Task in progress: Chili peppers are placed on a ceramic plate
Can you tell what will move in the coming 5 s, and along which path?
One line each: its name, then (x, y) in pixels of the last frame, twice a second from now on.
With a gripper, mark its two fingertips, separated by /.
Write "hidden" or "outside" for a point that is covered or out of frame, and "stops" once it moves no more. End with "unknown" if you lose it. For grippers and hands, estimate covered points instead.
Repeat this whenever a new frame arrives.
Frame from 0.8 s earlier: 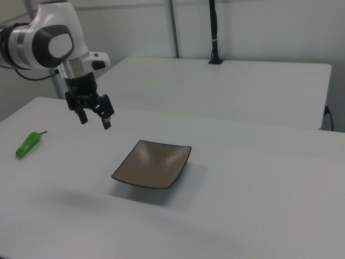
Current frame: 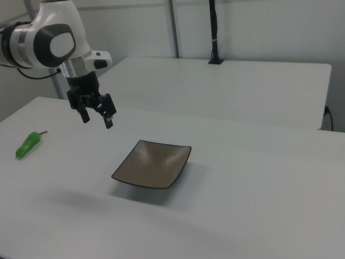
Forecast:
green chili pepper: (29, 145) (29, 145) (29, 145) (29, 145) (29, 145) (29, 145) (29, 143) (29, 139) (29, 135) (36, 128) (56, 123)
gripper: (110, 127)/(89, 122) (111, 126)/(88, 122) (99, 120)/(76, 115) (70, 113)/(49, 108) (45, 110)/(24, 102) (35, 124)/(15, 116) (37, 138)/(19, 131) (37, 146)/(25, 142) (36, 143)/(30, 141) (44, 128)/(37, 126) (62, 119)/(54, 119)

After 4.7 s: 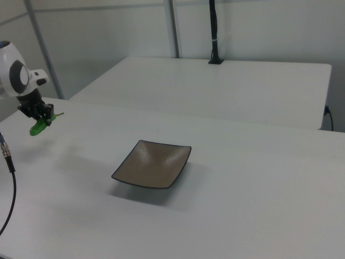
green chili pepper: (43, 124) (68, 121) (94, 118) (114, 128) (131, 147) (148, 166) stops
gripper: (50, 125)/(43, 124) (72, 114)/(64, 115) (100, 116)/(91, 118) (129, 122)/(119, 125) (141, 131)/(132, 134) (147, 131)/(131, 137) (148, 126)/(122, 133) (129, 123)/(104, 121) (116, 115)/(91, 111) (114, 126)/(89, 125) (112, 127)/(88, 125)

